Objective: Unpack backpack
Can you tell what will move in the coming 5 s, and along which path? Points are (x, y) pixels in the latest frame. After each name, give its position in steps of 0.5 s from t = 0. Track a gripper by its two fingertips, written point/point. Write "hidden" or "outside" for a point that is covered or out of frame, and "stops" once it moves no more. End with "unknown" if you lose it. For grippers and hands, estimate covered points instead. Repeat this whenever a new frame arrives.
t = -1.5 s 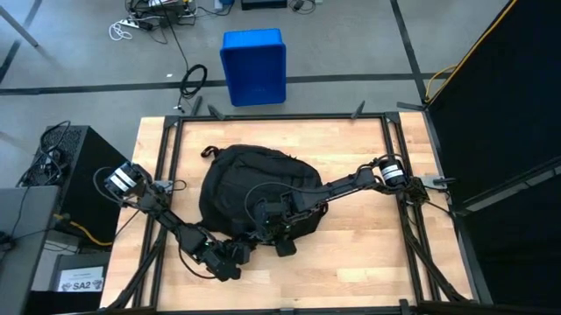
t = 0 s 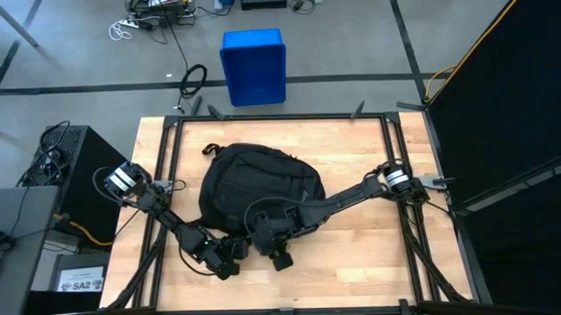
robot's left gripper: (253, 240)/(253, 240) (254, 238)/(254, 238) (254, 238)/(254, 238) (254, 239)/(254, 239) (255, 239)/(255, 239) (255, 238)/(255, 238) (255, 238)/(255, 238) (254, 238)/(254, 238) (253, 237)/(253, 237) (261, 237)/(261, 237) (262, 229)/(263, 233)
robot's right gripper: (262, 254)/(258, 243) (264, 238)/(262, 228) (264, 233)/(264, 231) (267, 238)/(265, 232) (261, 252)/(259, 246) (262, 239)/(259, 233) (261, 235)/(260, 231) (264, 234)/(264, 234) (270, 234)/(270, 234) (269, 227)/(269, 227) (267, 227)/(267, 227)

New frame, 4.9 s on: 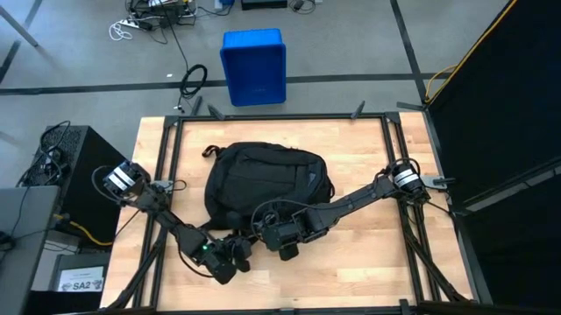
black backpack: (266, 188) (266, 188) (266, 187) (266, 186) (266, 186) (266, 186) (266, 186) (266, 186) (260, 181) (258, 181) (254, 180)
robot's left gripper: (261, 230)/(262, 234) (265, 219)/(266, 226) (266, 222)/(266, 222) (266, 221)/(266, 221) (266, 221)/(266, 221) (266, 222)/(266, 222) (266, 222)/(266, 222) (266, 222)/(266, 222) (256, 220)/(256, 220) (249, 223)/(249, 223) (243, 221)/(243, 221)
robot's right gripper: (268, 227)/(268, 227) (265, 228)/(265, 228) (265, 234)/(265, 232) (262, 239)/(261, 236) (266, 241)/(264, 235) (264, 236)/(259, 228) (261, 230)/(259, 225) (261, 228)/(261, 228) (277, 235)/(277, 235) (305, 221)/(305, 221) (299, 226)/(299, 226)

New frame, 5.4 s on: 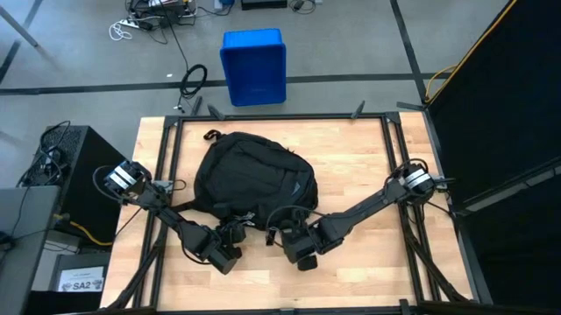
black backpack: (254, 181) (255, 182) (256, 182) (256, 182) (257, 183) (257, 183) (257, 183) (256, 183) (257, 187) (261, 187) (265, 186)
robot's left gripper: (244, 222)/(244, 222) (245, 222)/(246, 223) (253, 224)/(253, 225) (256, 225)/(256, 226) (255, 221)/(256, 229) (268, 222)/(269, 232) (276, 223)/(277, 233) (275, 226)/(276, 226) (265, 243)/(265, 243) (256, 231)/(256, 231) (293, 210)/(296, 222)
robot's right gripper: (292, 241)/(292, 237) (288, 240)/(288, 235) (286, 239)/(286, 230) (288, 235)/(288, 230) (288, 233)/(288, 232) (288, 233)/(288, 233) (288, 233)/(288, 233) (290, 232)/(290, 232) (311, 213)/(311, 213) (321, 197)/(321, 197) (315, 203)/(315, 203)

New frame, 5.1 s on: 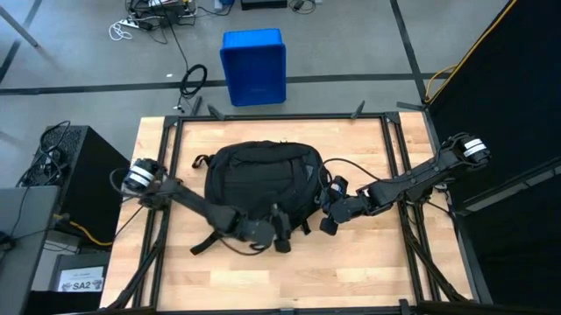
black backpack: (265, 186) (262, 185) (253, 193) (252, 208) (247, 206) (241, 200) (242, 194) stops
robot's left gripper: (298, 207)/(301, 221) (300, 200)/(302, 207) (276, 235)/(276, 235) (264, 256)/(264, 256) (253, 245)/(253, 245) (243, 230)/(243, 230) (245, 224)/(245, 224) stops
robot's right gripper: (315, 203)/(315, 203) (315, 203)/(315, 203) (318, 199)/(318, 199) (314, 199)/(314, 199) (305, 217)/(305, 217) (291, 229)/(291, 228) (278, 250)/(277, 248) (265, 242)/(260, 237) (260, 244)/(255, 238) (258, 248)/(254, 243) (256, 244)/(253, 240)

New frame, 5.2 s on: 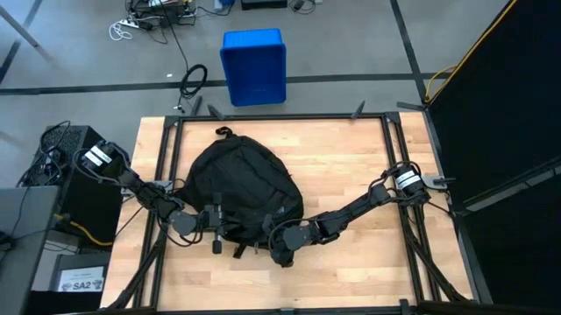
robot's left gripper: (245, 224)/(245, 224) (245, 224)/(245, 224) (248, 218)/(249, 228) (257, 236)/(256, 249) (253, 231)/(254, 243) (254, 225)/(255, 234) (257, 229)/(257, 229) (259, 226)/(259, 226) (258, 229)/(258, 229) (257, 235)/(257, 235) (257, 235)/(257, 235)
robot's right gripper: (255, 242)/(254, 241) (258, 243)/(258, 243) (257, 235)/(257, 235) (256, 232)/(256, 232) (256, 232)/(256, 232) (255, 232)/(255, 232) (255, 239)/(255, 237) (254, 240)/(253, 239) (263, 231)/(263, 231) (287, 218)/(287, 218) (289, 233)/(289, 233)

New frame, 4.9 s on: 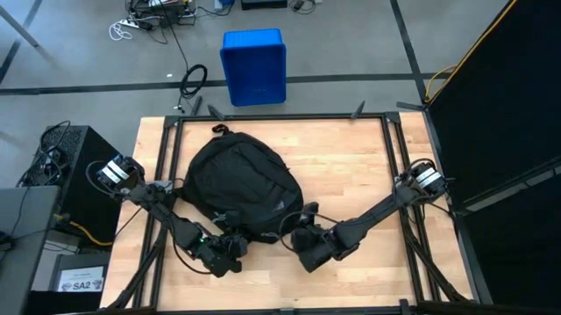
robot's left gripper: (257, 236)/(257, 236) (259, 232)/(259, 232) (260, 231)/(260, 231) (260, 231)/(260, 231) (257, 240)/(257, 240) (272, 235)/(272, 237) (286, 222)/(286, 233) (285, 211)/(285, 221) (278, 199)/(280, 208) (278, 197)/(279, 203) (279, 207)/(279, 207)
robot's right gripper: (291, 223)/(291, 223) (285, 239)/(286, 234) (276, 231)/(277, 220) (280, 226)/(280, 226) (303, 212)/(303, 212) (299, 215)/(299, 215) (296, 216)/(296, 216) stops

